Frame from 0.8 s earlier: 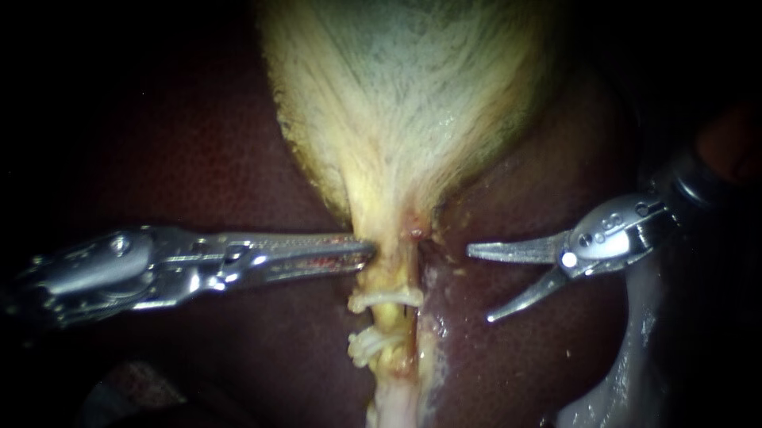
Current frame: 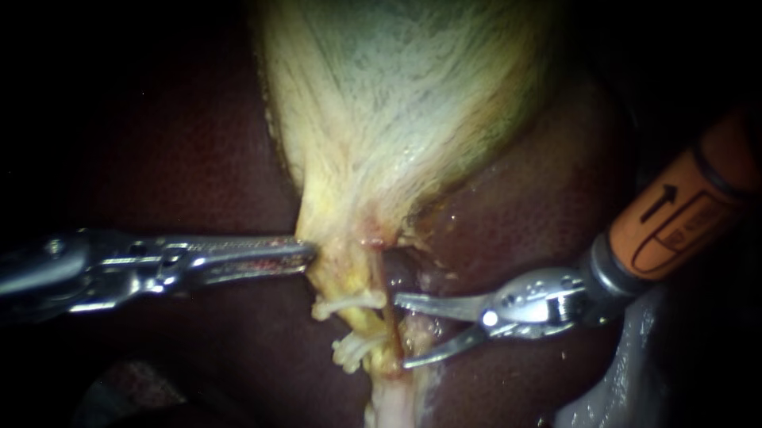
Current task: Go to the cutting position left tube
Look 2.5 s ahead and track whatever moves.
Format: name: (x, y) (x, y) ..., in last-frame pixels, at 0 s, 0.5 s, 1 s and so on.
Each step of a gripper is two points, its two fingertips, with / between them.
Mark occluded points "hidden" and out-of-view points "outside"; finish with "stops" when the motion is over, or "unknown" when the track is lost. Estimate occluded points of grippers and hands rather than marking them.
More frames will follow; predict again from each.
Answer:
right gripper: (394, 298)/(404, 364) (384, 304)/(394, 364) (373, 309)/(385, 364) (364, 314)/(373, 365) (355, 319)/(355, 367) (347, 323)/(337, 370)

